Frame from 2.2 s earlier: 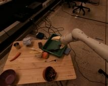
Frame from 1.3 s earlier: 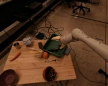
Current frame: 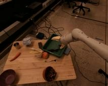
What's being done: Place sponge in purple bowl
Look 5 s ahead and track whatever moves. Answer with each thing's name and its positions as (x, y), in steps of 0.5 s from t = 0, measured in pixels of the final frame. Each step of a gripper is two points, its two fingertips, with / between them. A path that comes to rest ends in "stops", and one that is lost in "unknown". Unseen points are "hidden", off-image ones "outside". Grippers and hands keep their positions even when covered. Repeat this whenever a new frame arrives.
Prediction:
robot's right gripper: (59, 47)/(51, 40) (60, 47)/(52, 39) (67, 47)/(60, 39) (73, 48)/(66, 39) (75, 49)/(69, 40) (75, 49)/(69, 40) (78, 53)/(73, 44) (79, 56)/(75, 47) (81, 58)/(77, 49) (81, 59)/(76, 51) (79, 57)/(75, 49)

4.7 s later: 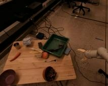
robot's right gripper: (80, 59)/(76, 50) (79, 57)/(75, 49) (77, 54)/(73, 46) (75, 53)/(71, 45) (74, 53)/(69, 45) (74, 53)/(69, 45) (72, 54)/(67, 47) (72, 54)/(67, 47) (72, 54)/(68, 47) (72, 54)/(68, 47) (72, 55)/(68, 48)

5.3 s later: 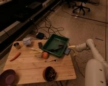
blue sponge: (67, 52) (67, 52) (67, 52) (68, 52) (68, 50) (66, 47) (59, 44) (50, 45) (45, 49) (44, 49) (44, 48)
robot's right gripper: (72, 54)/(67, 48) (70, 52)/(68, 51) (70, 52)/(69, 51) (70, 51)/(70, 51) (71, 49)/(70, 49) (69, 46)/(68, 45) (62, 42)/(62, 42) (52, 44)/(52, 43) (47, 47)/(46, 47) (45, 46)/(45, 46) (45, 46)/(45, 46)

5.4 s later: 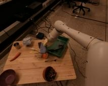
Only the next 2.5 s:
blue sponge: (43, 48) (39, 47) (29, 47) (16, 51) (11, 58) (10, 60)
robot's right gripper: (45, 46)/(45, 46) (43, 45)/(43, 45) (32, 43)/(31, 43) (16, 48)/(15, 48) (10, 55)/(9, 56) (10, 56)/(9, 56)

